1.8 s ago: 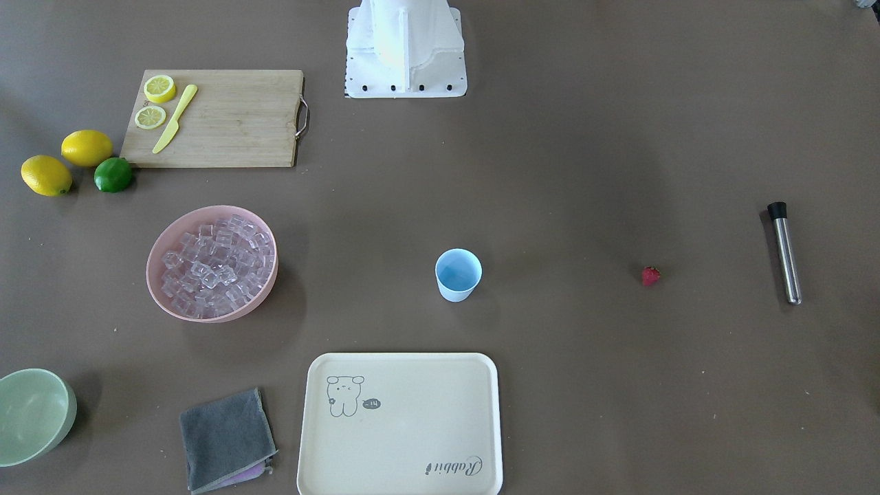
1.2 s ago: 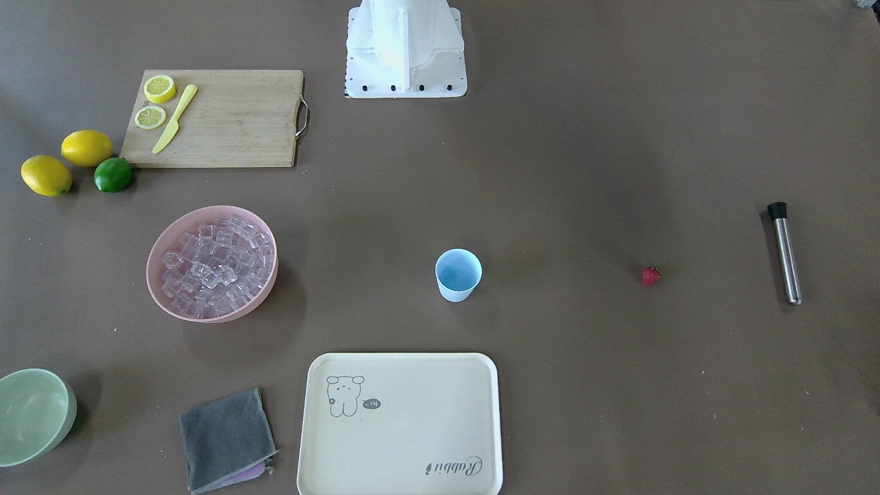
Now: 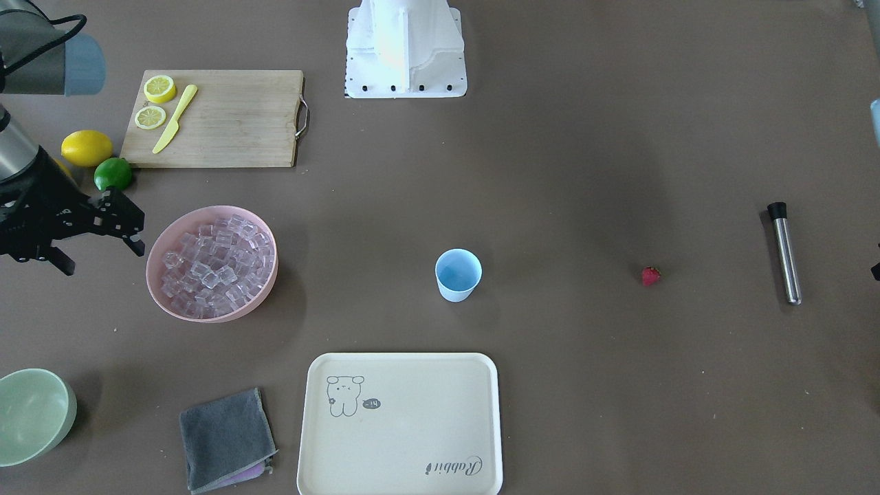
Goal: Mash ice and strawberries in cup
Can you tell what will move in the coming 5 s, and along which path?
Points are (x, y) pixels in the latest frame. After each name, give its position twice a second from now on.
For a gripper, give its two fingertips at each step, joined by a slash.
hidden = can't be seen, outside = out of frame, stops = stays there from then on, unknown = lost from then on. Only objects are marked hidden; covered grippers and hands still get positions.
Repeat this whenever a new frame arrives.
robot's right gripper: (141, 253)/(76, 271) (230, 245)/(173, 264) (238, 250)/(186, 271) (238, 258)/(187, 284) (236, 265)/(186, 293) (233, 263)/(185, 290) (234, 262)/(191, 287) (233, 266)/(200, 285) (232, 269)/(209, 282) stops

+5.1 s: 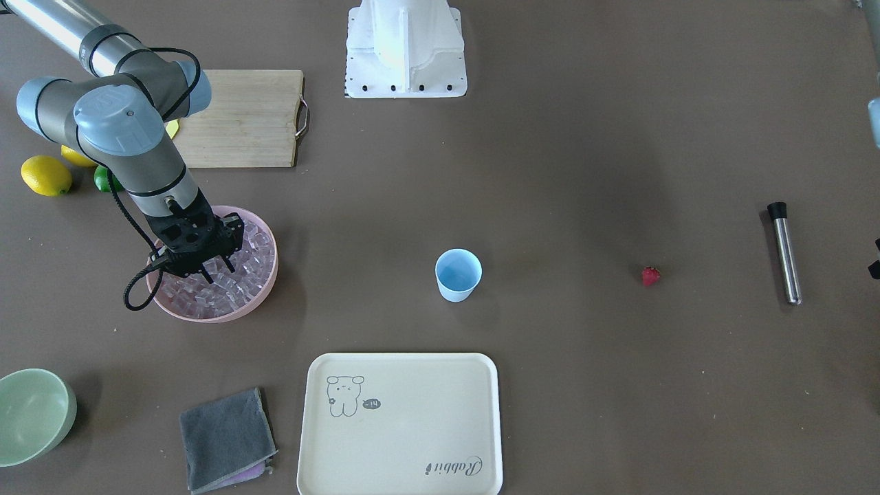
clear ice cube: (221, 276) (222, 277) (222, 277) (223, 278) (224, 279) (228, 280) (292, 267) (356, 255) (401, 250) (429, 252) (455, 255)
robot's right gripper: (231, 271)/(213, 280) (236, 268)/(199, 288) (242, 272)/(205, 291) (243, 275)/(210, 292) (237, 280)/(219, 289) (235, 280)/(222, 286) (253, 267)/(239, 273) (351, 261)/(337, 265) (423, 250)/(410, 252) (455, 253)/(442, 255) (463, 259)/(450, 260)

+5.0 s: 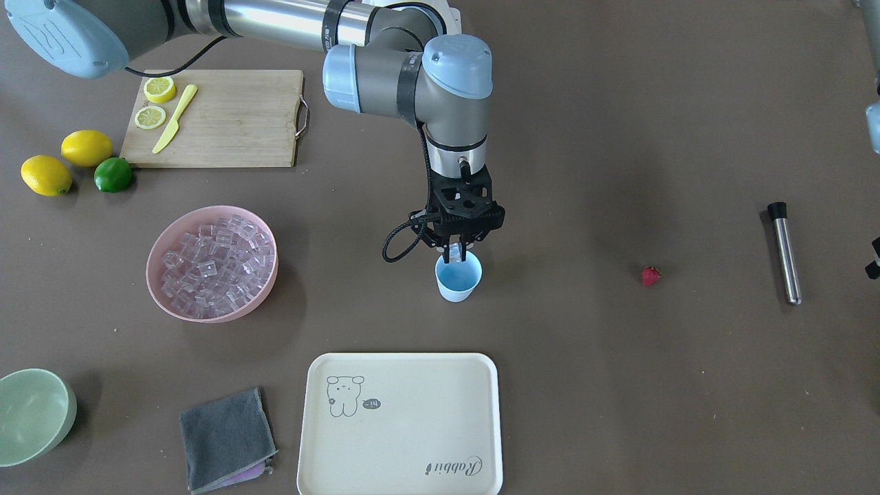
clear ice cube: (455, 254) (455, 265) (455, 277) stops
robot's left gripper: outside/(873, 274) outside/(872, 273) outside/(872, 272) outside/(872, 273) outside/(871, 273) outside/(871, 273) outside/(863, 275) outside/(857, 275) outside/(853, 276) stops
robot's right gripper: (462, 259)/(449, 260) (462, 261)/(450, 263) (460, 266)/(447, 267) (473, 267)/(439, 272) (435, 266)/(393, 274) (289, 256)/(247, 267) (219, 252)/(177, 264) (215, 255)/(175, 266) (221, 262)/(181, 274) (225, 260)/(190, 271) (222, 263)/(194, 272)

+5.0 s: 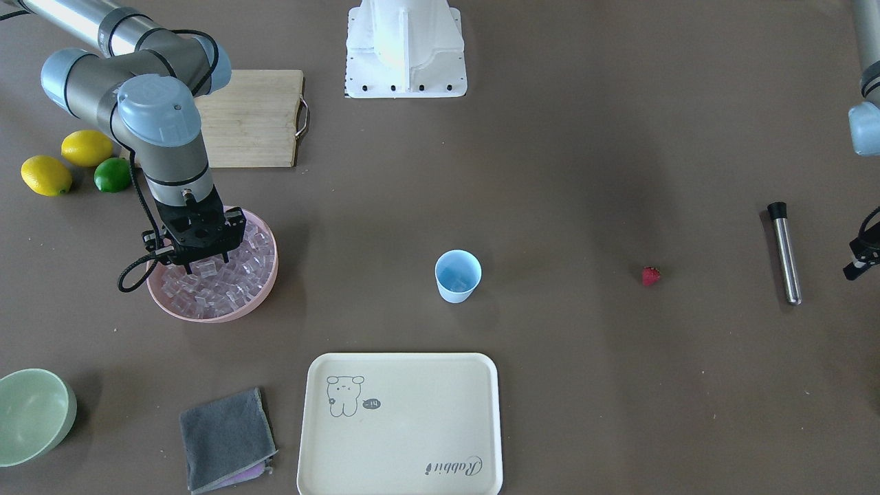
clear ice cube: (208, 269) (216, 266) (225, 263) (309, 263) (402, 262) (421, 258) (441, 254) (455, 254) (457, 259) (458, 271) (459, 283)
robot's right gripper: (222, 262)/(193, 271) (219, 266)/(202, 271) (235, 264)/(219, 269) (319, 272)/(302, 277) (414, 260)/(397, 263) (446, 251)/(431, 252) (461, 251)/(446, 252) (463, 254)/(448, 256) (465, 261)/(449, 262) (463, 265)/(447, 267) (474, 265)/(439, 268)

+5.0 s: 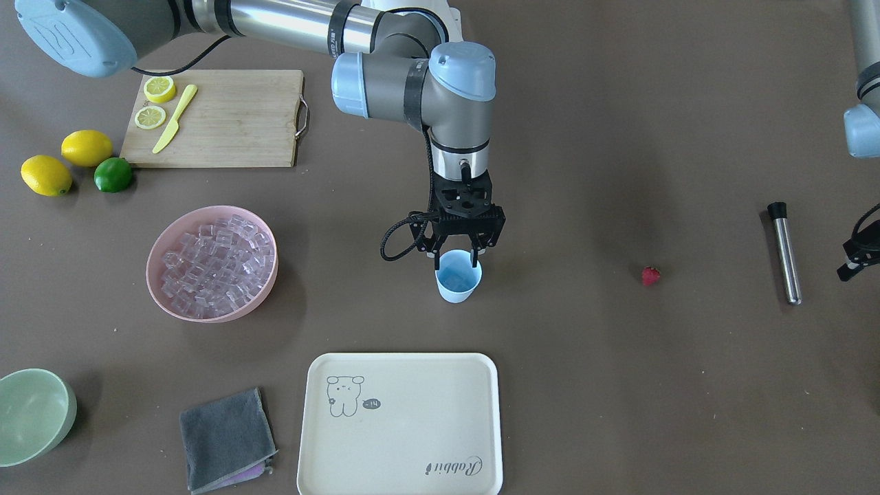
robot's right gripper: (473, 265)/(440, 268) (452, 271)/(401, 277) (339, 268)/(288, 283) (258, 264)/(208, 283) (242, 263)/(193, 283) (257, 259)/(210, 280) (265, 256)/(220, 277) (265, 256)/(223, 275) (262, 259)/(227, 275) (257, 264)/(236, 273) (254, 266)/(240, 271)

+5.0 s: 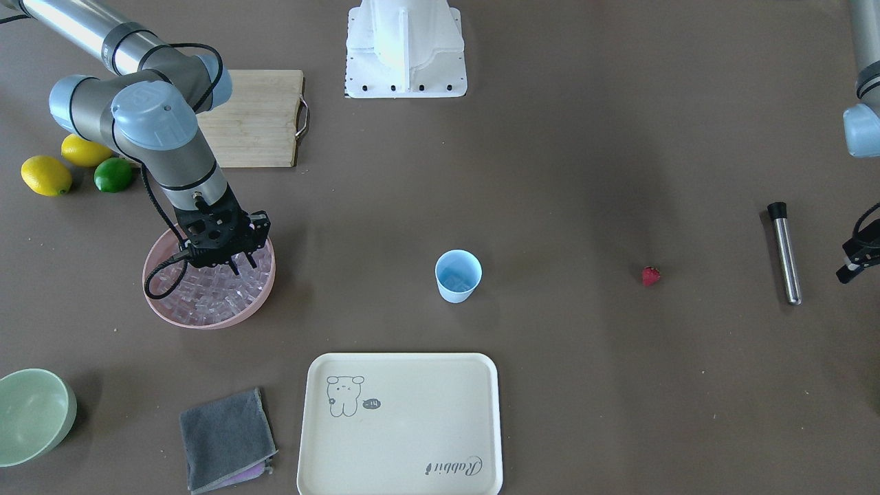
clear ice cube: (243, 265) (251, 265) (264, 265) (340, 260) (417, 255) (452, 254) (458, 258) (460, 266) (460, 273) stops
robot's left gripper: outside/(843, 280) outside/(843, 280) outside/(843, 279) outside/(836, 279) (872, 293)/(817, 279) (840, 296)/(787, 280) (835, 296)/(783, 279) (834, 294)/(782, 276) (832, 293)/(779, 274) (806, 296)/(753, 275) (724, 294)/(675, 270)
robot's right gripper: (254, 266)/(240, 271) (256, 266)/(243, 271) (273, 265)/(259, 270) (348, 254)/(333, 258) (440, 252)/(425, 255) (460, 247)/(446, 249) (467, 255)/(453, 257) (470, 259)/(457, 261) (472, 260)/(452, 263) (458, 260)/(404, 270) (226, 265)/(158, 285)

